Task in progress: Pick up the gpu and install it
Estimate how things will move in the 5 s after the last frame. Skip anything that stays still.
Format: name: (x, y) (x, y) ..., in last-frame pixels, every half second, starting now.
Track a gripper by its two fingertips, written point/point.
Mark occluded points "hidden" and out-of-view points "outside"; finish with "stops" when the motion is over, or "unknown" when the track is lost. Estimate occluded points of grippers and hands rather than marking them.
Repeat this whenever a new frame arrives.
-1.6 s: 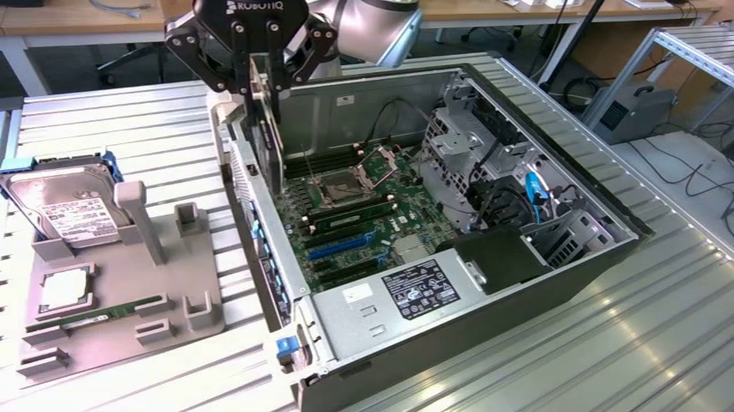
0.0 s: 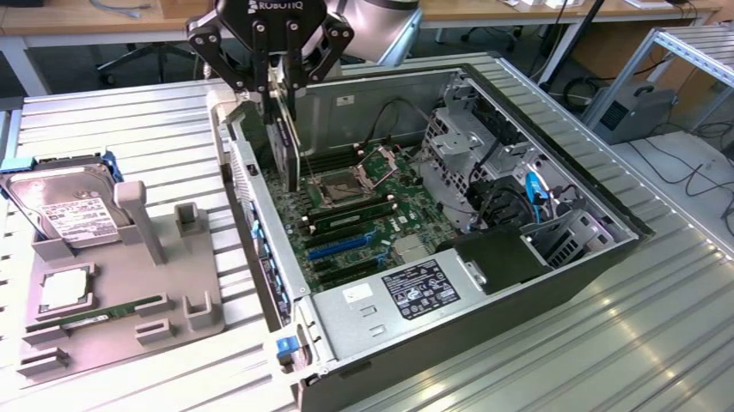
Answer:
graphics card: (282, 133) (285, 133) (289, 133) (292, 133) (294, 133) (297, 133) (300, 133) (305, 134) (309, 135) stops
gripper: (287, 117)/(270, 119) (290, 116)/(273, 118) (293, 116)/(276, 118) (295, 116)/(278, 118) (297, 116)/(281, 118) (300, 116)/(284, 118) (304, 115)/(287, 117) (309, 115)/(292, 117) (312, 117)/(296, 119) stops

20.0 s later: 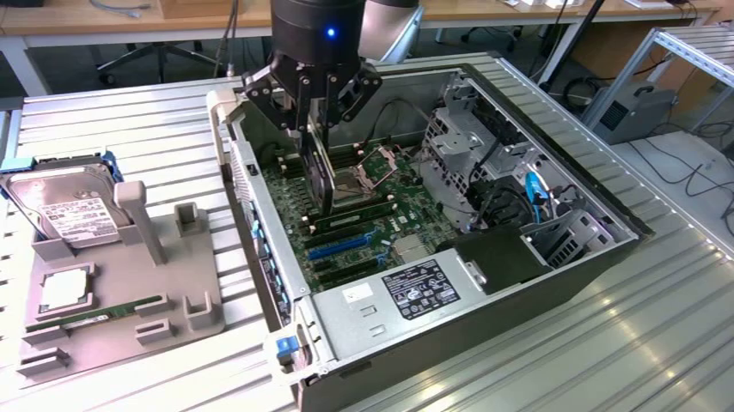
graphics card: (318, 167) (318, 169) (319, 170) (321, 176) (323, 181) stops
gripper: (320, 149)/(305, 151) (320, 149)/(305, 152) (320, 151)/(305, 153) (321, 156)/(306, 158) (323, 163)/(309, 165) (325, 165)/(312, 167) stops

